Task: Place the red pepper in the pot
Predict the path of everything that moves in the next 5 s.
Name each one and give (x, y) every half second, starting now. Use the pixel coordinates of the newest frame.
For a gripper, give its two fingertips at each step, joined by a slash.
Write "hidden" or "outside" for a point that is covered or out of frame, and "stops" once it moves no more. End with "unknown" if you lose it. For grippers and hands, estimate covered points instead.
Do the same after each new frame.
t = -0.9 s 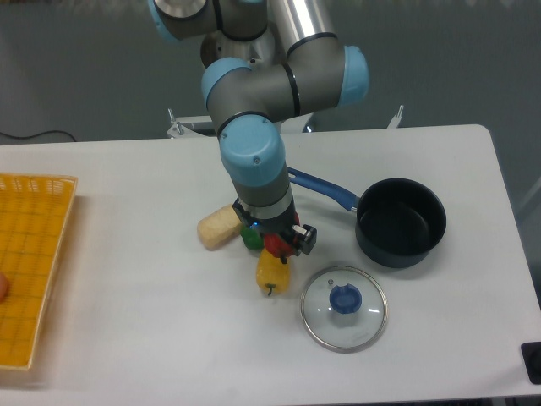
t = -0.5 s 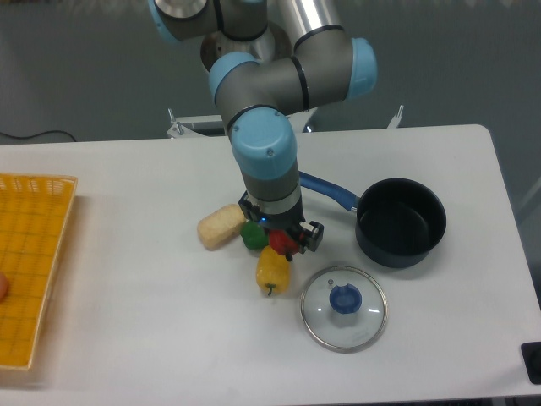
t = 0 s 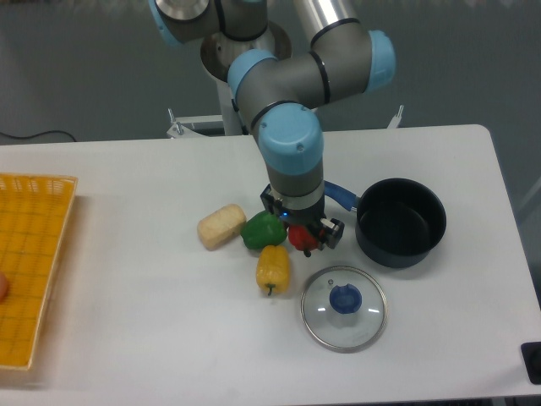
red bell pepper: (303, 236) (317, 224) (360, 207) (396, 194) (396, 202) (393, 207) (390, 211) (388, 216) (385, 219) stops
gripper: (315, 243)/(291, 230) (329, 233)/(307, 217) (368, 217)/(346, 200) (408, 200)/(387, 182) (407, 212)/(387, 194) (402, 216)/(383, 198) (400, 221)/(381, 203) (395, 226)/(374, 208) (395, 228)/(375, 210) stops

